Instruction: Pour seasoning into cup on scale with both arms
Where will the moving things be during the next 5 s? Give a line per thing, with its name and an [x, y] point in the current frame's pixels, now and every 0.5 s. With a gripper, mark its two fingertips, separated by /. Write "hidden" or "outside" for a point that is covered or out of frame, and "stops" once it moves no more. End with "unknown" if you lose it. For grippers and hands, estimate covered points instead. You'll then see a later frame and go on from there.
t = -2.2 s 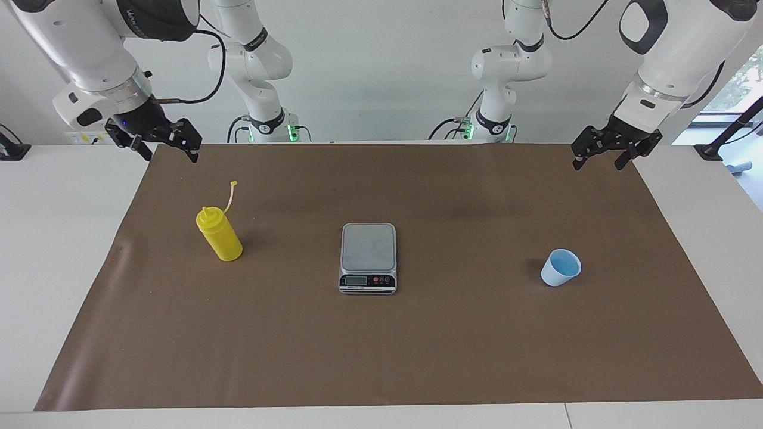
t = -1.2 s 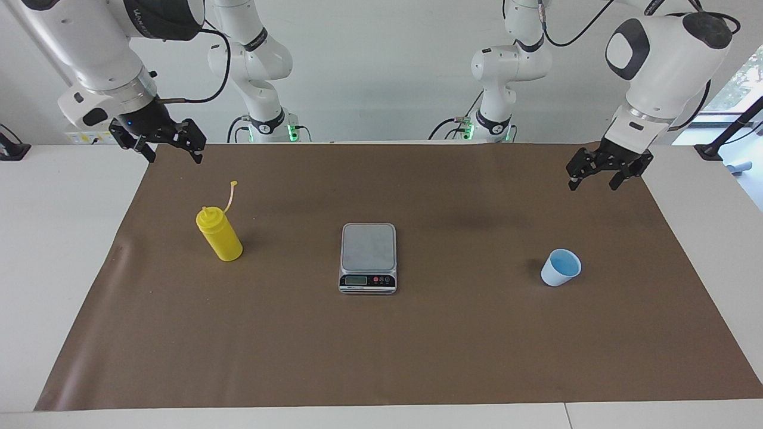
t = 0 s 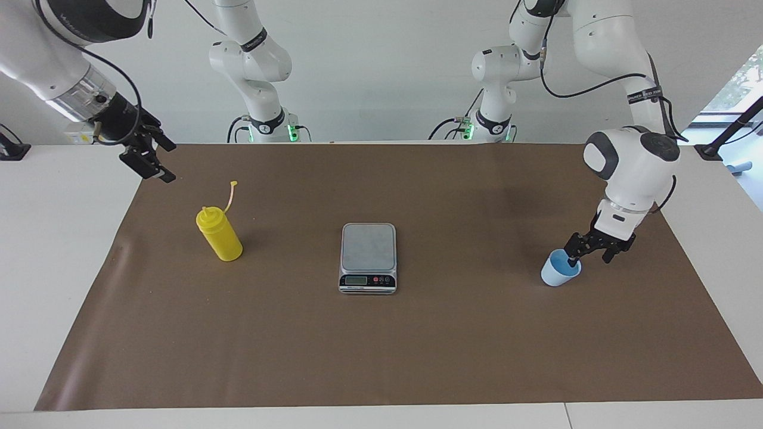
yellow squeeze bottle: [219, 234] [219, 234] [219, 234] [219, 234] [219, 234] [219, 234] [219, 234] [219, 234] [221, 237] [248, 238] [295, 234]
blue plastic cup: [560, 267] [560, 266] [553, 258] [497, 239] [410, 233] [378, 240] [373, 245] stops
robot's left gripper: [577, 262]/[609, 257] [566, 269]/[588, 266] [569, 260]/[570, 260] [501, 238]/[503, 237] [422, 227]/[423, 227] [386, 240]/[387, 239] [377, 245]/[389, 243] [372, 228]/[405, 222] [429, 222]/[464, 215] [503, 229]/[539, 225] [553, 204]/[590, 203]
robot's right gripper: [171, 148]/[172, 177] [174, 174]/[159, 205] [185, 198]/[170, 231] [190, 212]/[180, 241] [205, 221]/[197, 250] [216, 226]/[209, 254] [221, 227]/[215, 255] [224, 228]/[218, 256] [226, 234]/[222, 253] [244, 237]/[240, 254] [297, 231]/[294, 249]

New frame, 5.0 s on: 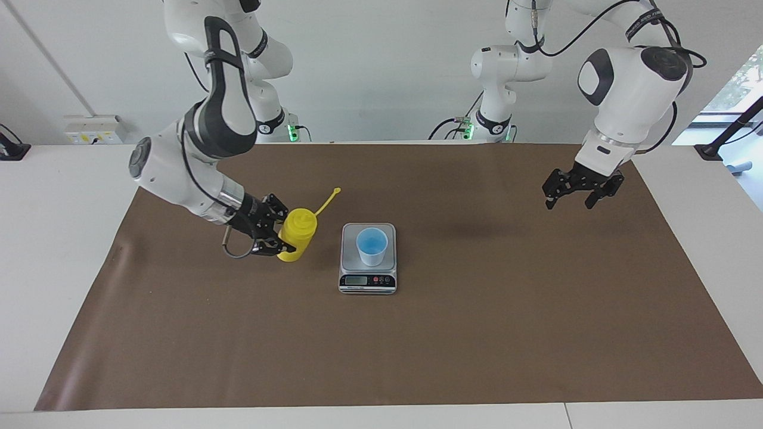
yellow squeeze bottle: [296, 234] [324, 232] [319, 231] [315, 231] [311, 231] [308, 233] [304, 241] [307, 248] [307, 249] [298, 239] [250, 225]
robot's left gripper: [553, 204]/[590, 203] [585, 177]/[624, 177] [590, 163]/[630, 163] [586, 162]/[625, 163] stops
robot's right gripper: [297, 231]/[294, 249] [321, 230]/[319, 247] [313, 226]/[312, 244] [325, 229]/[326, 247] [315, 220]/[318, 238] [297, 223]/[301, 241] [297, 231]/[301, 250] [298, 240]/[302, 259] [299, 240]/[303, 259] [302, 230]/[304, 249] [241, 212]/[241, 232]

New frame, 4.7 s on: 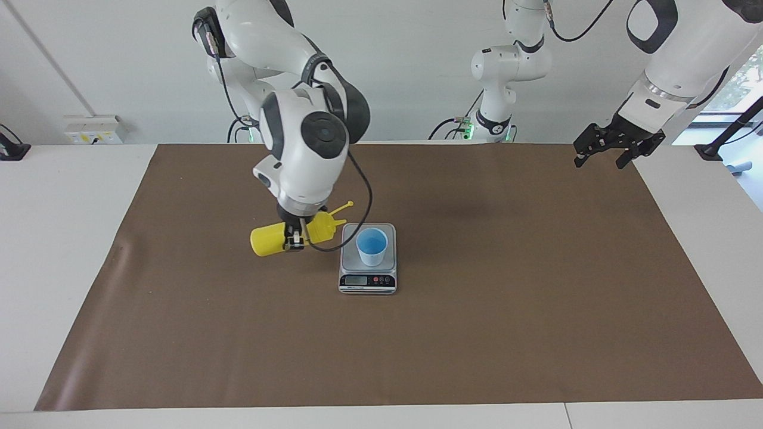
yellow squeeze bottle: [293, 235] [229, 220] [199, 213] [199, 218] [202, 225] [207, 227] stops
robot's right gripper: [282, 225]/[283, 245] [219, 208]/[219, 227] [204, 210]/[199, 226] [206, 216]/[198, 232] [211, 224]/[203, 240] [216, 226]/[208, 241] [215, 228]/[208, 242] [214, 219]/[200, 246] [205, 214]/[189, 241] [187, 202]/[172, 230] [176, 182]/[166, 210]

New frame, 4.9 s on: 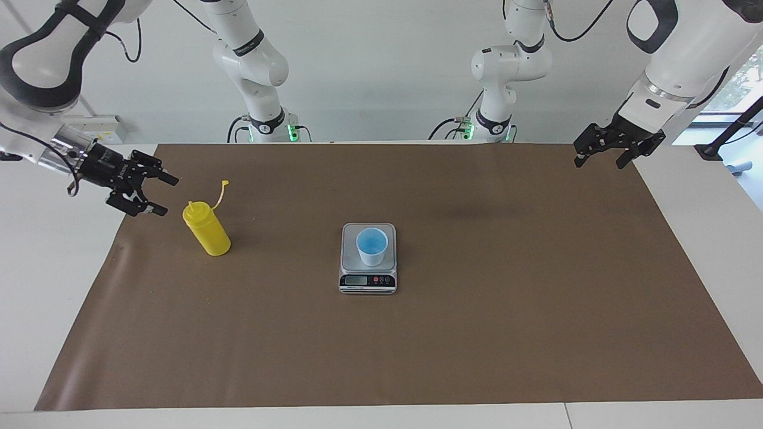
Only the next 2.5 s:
robot's right gripper: [176, 184]/[165, 212] [179, 170]/[171, 195] [187, 164]/[197, 181] [174, 156]/[209, 166] [157, 155]/[196, 161] [163, 156]/[203, 162]

